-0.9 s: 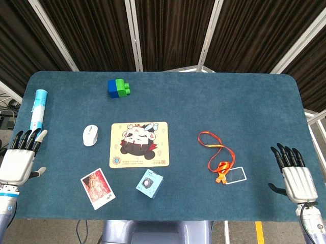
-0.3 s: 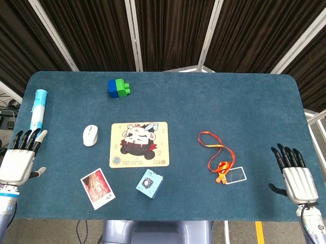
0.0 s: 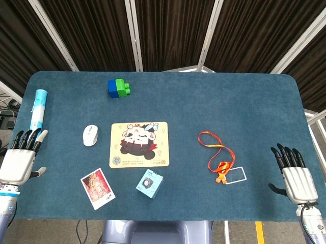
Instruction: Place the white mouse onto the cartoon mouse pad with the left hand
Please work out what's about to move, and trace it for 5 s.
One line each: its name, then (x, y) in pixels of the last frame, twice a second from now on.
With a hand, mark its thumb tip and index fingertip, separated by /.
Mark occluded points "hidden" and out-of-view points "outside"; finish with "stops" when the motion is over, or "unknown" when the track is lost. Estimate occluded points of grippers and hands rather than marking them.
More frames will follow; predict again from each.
left robot hand: (45, 168)/(47, 131) (47, 170)/(52, 133) (57, 156)/(72, 123) (75, 142)/(86, 123) (88, 136)/(97, 125) (94, 137)/(101, 129) (93, 136)/(100, 126) (94, 137)/(103, 127) (96, 138)/(105, 129) (96, 139)/(104, 132) (97, 138)/(105, 133)

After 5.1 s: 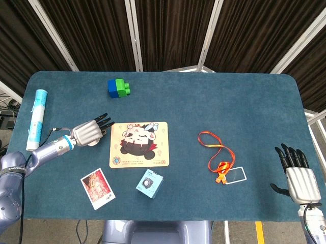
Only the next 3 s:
white computer mouse: (93, 135) (106, 132) hidden hidden hidden (139, 142) (139, 142)
left robot hand: (98, 138)/(105, 133) (111, 135)/(119, 130) (130, 144)/(137, 139) (141, 148)/(149, 145) (147, 149)/(162, 142) (139, 147)/(154, 135) (77, 158)/(93, 128)

